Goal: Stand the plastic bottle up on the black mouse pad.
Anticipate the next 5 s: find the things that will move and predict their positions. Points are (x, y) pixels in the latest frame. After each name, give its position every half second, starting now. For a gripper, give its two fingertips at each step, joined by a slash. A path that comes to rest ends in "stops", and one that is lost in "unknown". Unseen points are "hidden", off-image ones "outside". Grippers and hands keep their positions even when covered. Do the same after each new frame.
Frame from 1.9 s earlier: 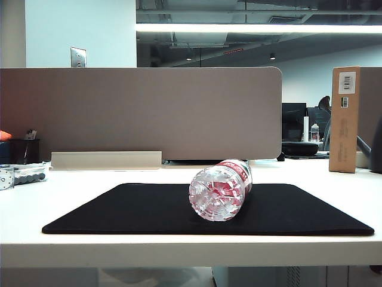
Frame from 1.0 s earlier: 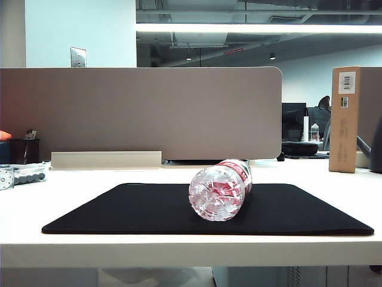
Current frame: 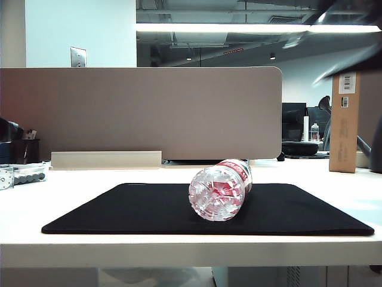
clear plastic water bottle with red label and cap: (223, 188) (223, 188) (226, 186) (219, 155) (196, 124) (213, 129) stops
robot's left gripper: (36, 138)/(36, 138) (36, 138)/(36, 138) (36, 138)/(36, 138) (36, 137)/(36, 137) (36, 136)/(36, 136) (36, 135)/(36, 135) (36, 135)/(36, 135) (33, 124)/(33, 124) (22, 116)/(22, 116) outside outside
robot's right gripper: (286, 42)/(313, 78) (215, 153)/(262, 167) (217, 192)/(249, 199) (215, 172)/(238, 172) (188, 105)/(208, 103) (191, 109)/(212, 109) (197, 111)/(218, 110) (183, 97)/(230, 98) (187, 42)/(236, 49) outside outside

